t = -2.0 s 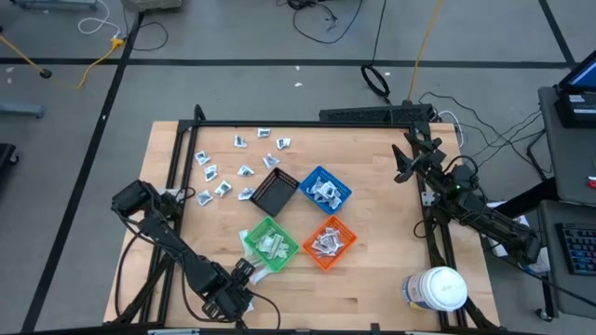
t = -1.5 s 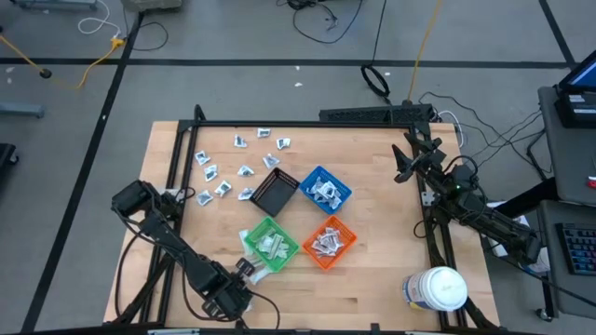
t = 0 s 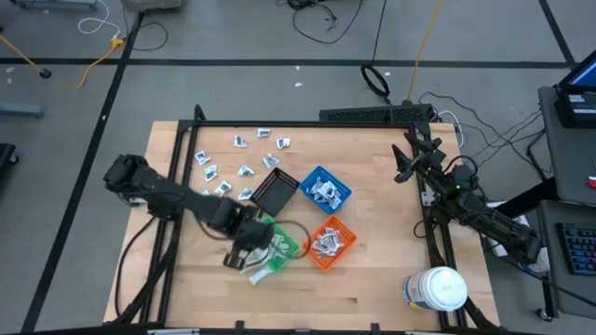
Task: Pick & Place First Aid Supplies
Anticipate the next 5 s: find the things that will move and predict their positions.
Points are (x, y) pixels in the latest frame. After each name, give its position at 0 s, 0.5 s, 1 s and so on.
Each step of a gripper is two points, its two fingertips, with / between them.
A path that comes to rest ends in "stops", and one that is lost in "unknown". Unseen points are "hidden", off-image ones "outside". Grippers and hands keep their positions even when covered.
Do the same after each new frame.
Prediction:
long white packet: (258, 252) (268, 244) (275, 249) stops
long white packet: (250, 265) (250, 265) (250, 265) (250, 265) (250, 265) hidden hidden hidden hidden hidden (270, 241)
robot's left gripper: (253, 243)/(253, 243) (262, 233)/(262, 233) (267, 237)/(266, 240) (267, 234)/(270, 245) (258, 251)/(262, 260) (242, 259)/(246, 269) (244, 259)/(248, 268) (246, 261)/(249, 269) (242, 268)/(242, 268) (249, 253)/(249, 253) (262, 242)/(262, 243)

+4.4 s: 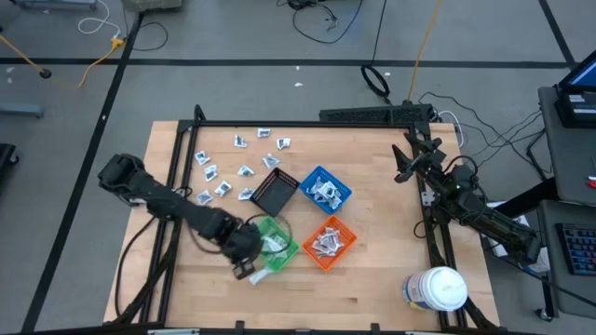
long white packet: (261, 275) (261, 275) (261, 275) (261, 275) hidden hidden hidden hidden hidden (277, 247) (277, 252)
robot's left gripper: (244, 258)/(244, 258) (261, 243)/(261, 243) (264, 242)/(266, 245) (264, 252)/(271, 261) (251, 276)/(257, 285) (251, 275)/(257, 284) (254, 276)/(256, 279) (242, 277)/(242, 277) (246, 265)/(246, 265) (261, 242)/(261, 242) (265, 249)/(265, 249)

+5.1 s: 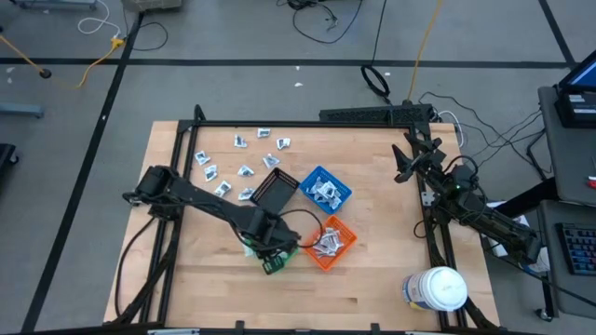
long white packet: (247, 243) (247, 243) (247, 243) (247, 243) (247, 243) (246, 243) (245, 244) (238, 245) (228, 245) (244, 243) (276, 237)
robot's left gripper: (266, 249)/(266, 250) (265, 243)/(270, 254) (258, 230)/(260, 241) (242, 220)/(237, 232) (243, 226)/(239, 237) (246, 231)/(244, 242) (244, 231)/(242, 241) (241, 238)/(241, 238) (230, 238)/(230, 239) (244, 238)/(244, 238) (266, 233)/(266, 233)

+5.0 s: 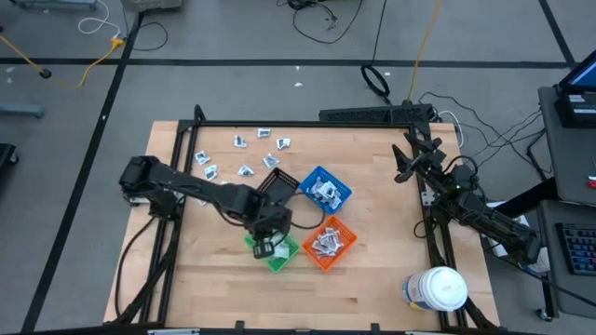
small square sachet: (245, 171) (245, 171) (245, 171) hidden (245, 171) (245, 171) (245, 171) (240, 174) (234, 176) (232, 173) (240, 177)
robot's left gripper: (266, 233)/(266, 233) (268, 235)/(268, 235) (269, 229)/(274, 240) (271, 210)/(276, 222) (259, 177)/(267, 186) (241, 159)/(251, 165) (240, 163)/(249, 171) (241, 169)/(246, 178) (242, 176)/(242, 176) (237, 169)/(237, 170) (252, 177)/(253, 177)

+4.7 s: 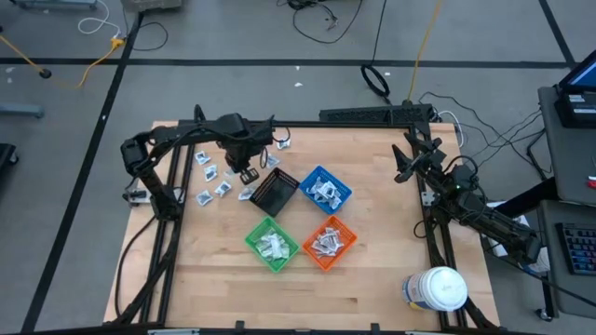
small square sachet: (232, 171) (245, 181) (258, 192) (267, 198) (268, 204) stops
robot's left gripper: (237, 171)/(237, 171) (256, 186)/(256, 186) (269, 190)/(269, 190) (277, 191)/(278, 194) (273, 182)/(279, 191) (247, 182)/(254, 189) (217, 182)/(228, 189) (219, 189)/(229, 195) (225, 192)/(227, 193) (224, 188)/(224, 188) (230, 188)/(230, 188)

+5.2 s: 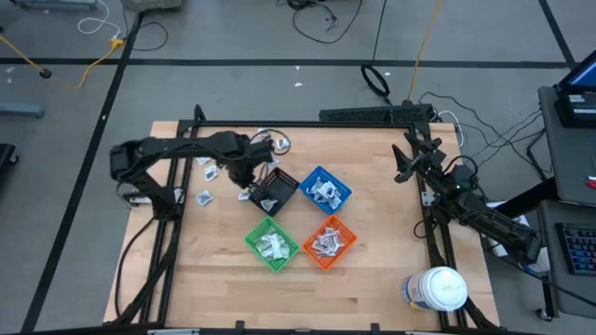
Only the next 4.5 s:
robot's left gripper: (245, 184)/(245, 184) (267, 180)/(267, 180) (276, 193)/(276, 193) (274, 189)/(281, 197) (270, 180)/(280, 189) (258, 169)/(268, 175) (220, 170)/(235, 174) (210, 172)/(224, 173) (206, 171)/(220, 173) (215, 178)/(217, 179)

